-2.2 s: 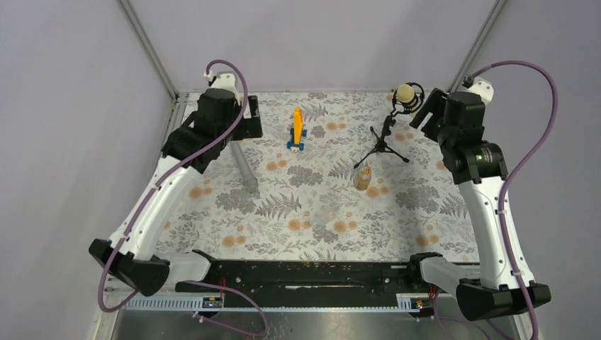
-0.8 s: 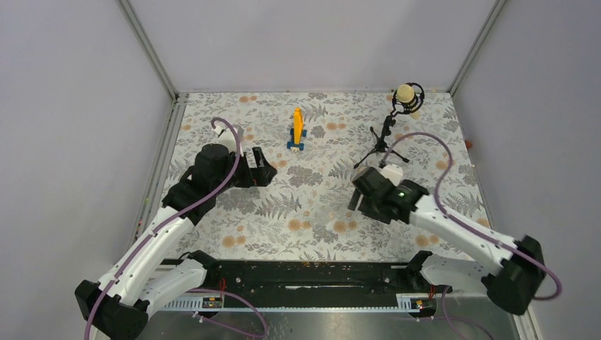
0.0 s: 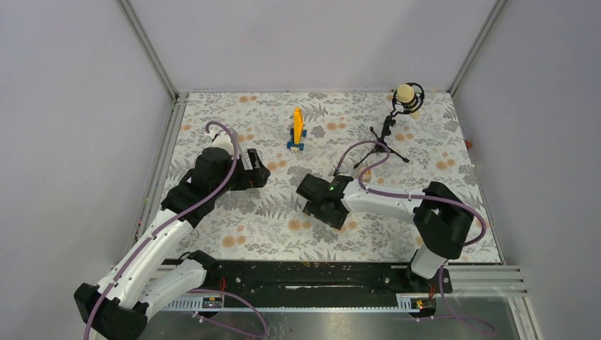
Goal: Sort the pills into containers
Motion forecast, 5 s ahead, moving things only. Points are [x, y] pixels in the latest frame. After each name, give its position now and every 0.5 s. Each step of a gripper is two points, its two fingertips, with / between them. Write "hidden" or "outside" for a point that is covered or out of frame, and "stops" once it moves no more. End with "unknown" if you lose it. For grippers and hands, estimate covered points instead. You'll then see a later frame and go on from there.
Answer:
small transparent pill container: hidden hidden [331, 201] [331, 201] hidden hidden hidden hidden hidden hidden [308, 194]
robot's left gripper: [243, 173]/[268, 171] [238, 174]/[265, 171] [235, 175]/[262, 173] [236, 176]/[263, 174] [238, 174]/[265, 171] [240, 173]/[267, 169] [238, 166]/[263, 163] [239, 165]/[265, 161] [242, 164]/[266, 160] [246, 164]/[270, 159] [268, 177]/[285, 169]
robot's right gripper: [311, 214]/[331, 223] [300, 209]/[321, 218] [317, 197]/[327, 199] [331, 198]/[338, 196] [327, 210]/[339, 204] [328, 220]/[346, 210] [317, 231]/[329, 213] [323, 234]/[331, 219] [324, 235]/[330, 220] [320, 226]/[327, 217] [312, 199]/[322, 194]

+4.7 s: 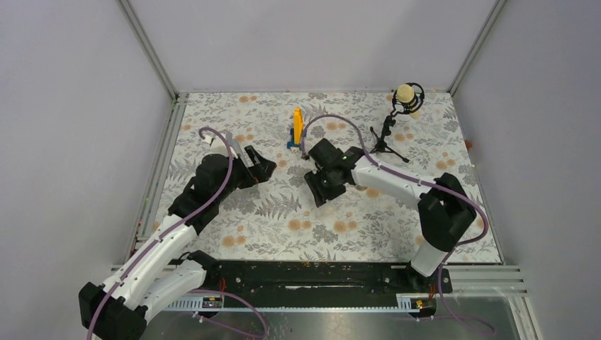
small transparent pill container: [315, 200] [302, 190] [299, 191] [298, 192] [298, 192] [298, 192] [297, 190] [297, 189] [298, 188] [304, 194] [308, 197]
robot's left gripper: [253, 170]/[275, 164] [283, 181]/[295, 172] [291, 182]/[300, 174] [299, 181]/[302, 178] [299, 184]/[302, 181] [295, 178]/[298, 176] [291, 177]/[294, 175] [291, 176]/[293, 174] [287, 176]/[295, 170] [264, 174]/[282, 165] [259, 171]/[279, 164]
robot's right gripper: [318, 205]/[328, 200] [307, 195]/[317, 191] [301, 192]/[310, 189] [297, 191]/[307, 188] [296, 194]/[306, 192] [297, 187]/[311, 184] [314, 181]/[316, 181] [306, 182]/[313, 180] [306, 178]/[306, 178] [308, 193]/[308, 193] [308, 190]/[317, 188]

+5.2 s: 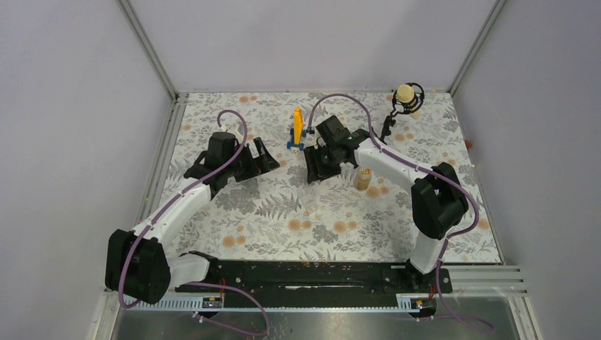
clear pill bottle: [362, 178] [362, 178] [362, 178] [359, 177] [342, 172] [324, 175] [321, 178] [321, 169] [323, 166] [328, 171] [331, 174]
bottle cap: [364, 171] [364, 171] [364, 171] hidden hidden hidden hidden hidden hidden [333, 165] [335, 167]
robot's left gripper: [258, 171]/[278, 164] [255, 165]/[276, 159] [256, 164]/[277, 157] [258, 164]/[278, 156] [284, 158]/[302, 163] [318, 169]/[325, 186] [318, 185]/[320, 194] [319, 177]/[324, 185] [321, 174]/[328, 180] [328, 179]/[334, 187] [330, 180]/[336, 189]
robot's right gripper: [309, 182]/[321, 179] [357, 156]/[383, 156] [357, 164]/[378, 166] [358, 174]/[369, 175] [342, 168]/[353, 169] [324, 171]/[331, 171] [326, 175]/[332, 174] [324, 163]/[336, 165] [318, 157]/[333, 161] [324, 156]/[338, 162] [330, 159]/[338, 161]

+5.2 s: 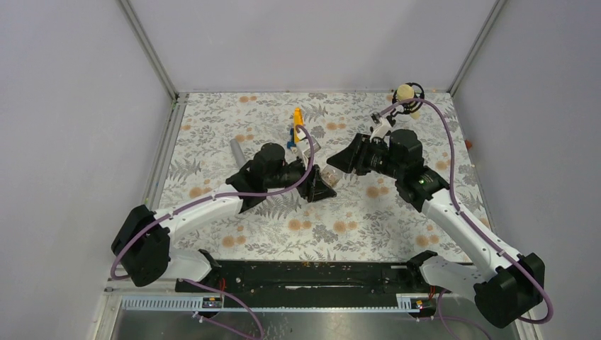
clear pill bottle: [332, 175] [329, 171] [327, 168] [324, 166] [321, 165] [319, 158] [319, 153] [319, 155] [317, 158] stops
bottle cap: [336, 167] hidden hidden hidden [325, 155] hidden hidden hidden hidden [321, 149] [320, 148]
robot's left gripper: [330, 183]/[336, 192] [337, 188]/[339, 198] [326, 174]/[334, 183] [324, 176]/[331, 184] [324, 173]/[326, 182] [323, 160]/[329, 171] [323, 157]/[330, 167] [321, 160]/[327, 170] [321, 170]/[324, 181] [315, 163]/[319, 174] [314, 161]/[319, 171]
robot's right gripper: [327, 160]/[334, 160] [324, 165]/[330, 160] [320, 154]/[336, 151] [320, 151]/[329, 150] [319, 150]/[324, 145] [310, 144]/[330, 143] [314, 137]/[334, 138] [317, 139]/[327, 138] [322, 153]/[328, 147] [314, 137]/[332, 134] [312, 140]/[322, 140]

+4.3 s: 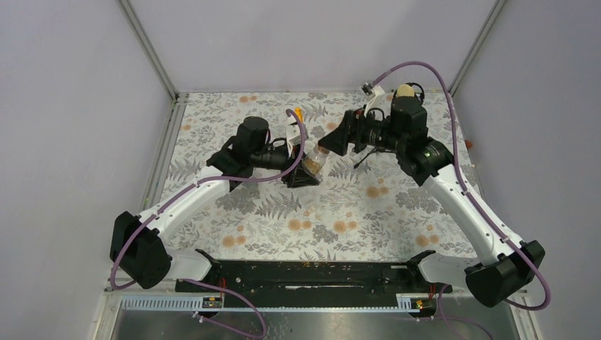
robot's right gripper: [318, 142]/[332, 136] [310, 139]/[329, 139] [313, 143]/[323, 141] [317, 156]/[325, 148] [313, 142]/[323, 141] [316, 159]/[324, 152] [316, 155]/[332, 148] [315, 150]/[330, 148] [316, 149]/[324, 148] [324, 167]/[328, 159] [317, 155]/[331, 144]

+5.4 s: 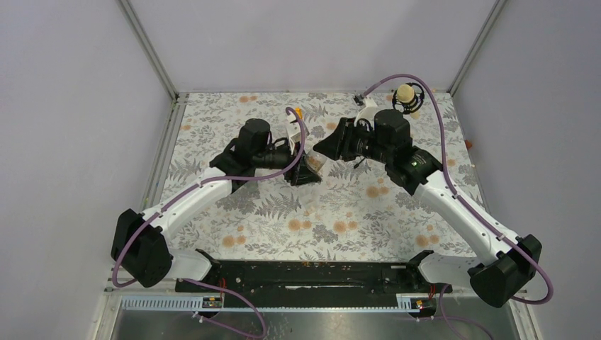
clear pill bottle: [316, 161] [316, 170] [307, 173] [299, 172] [296, 171] [296, 175] [302, 179] stops
bottle cap: hidden [329, 156] hidden hidden hidden [372, 195] stops
robot's left gripper: [317, 167]/[321, 177] [322, 174]/[323, 186] [312, 179]/[314, 190] [293, 180]/[300, 191] [293, 178]/[300, 188] [296, 179]/[303, 189] [305, 184]/[310, 196] [308, 184]/[312, 195] [305, 168]/[316, 189] [304, 170]/[315, 187] [306, 176]/[312, 185]
robot's right gripper: [316, 146]/[323, 145] [323, 159]/[328, 152] [331, 151]/[339, 146] [365, 193]/[377, 195] [361, 195]/[383, 200] [332, 182]/[348, 178] [307, 175]/[319, 170] [301, 174]/[309, 171] stops

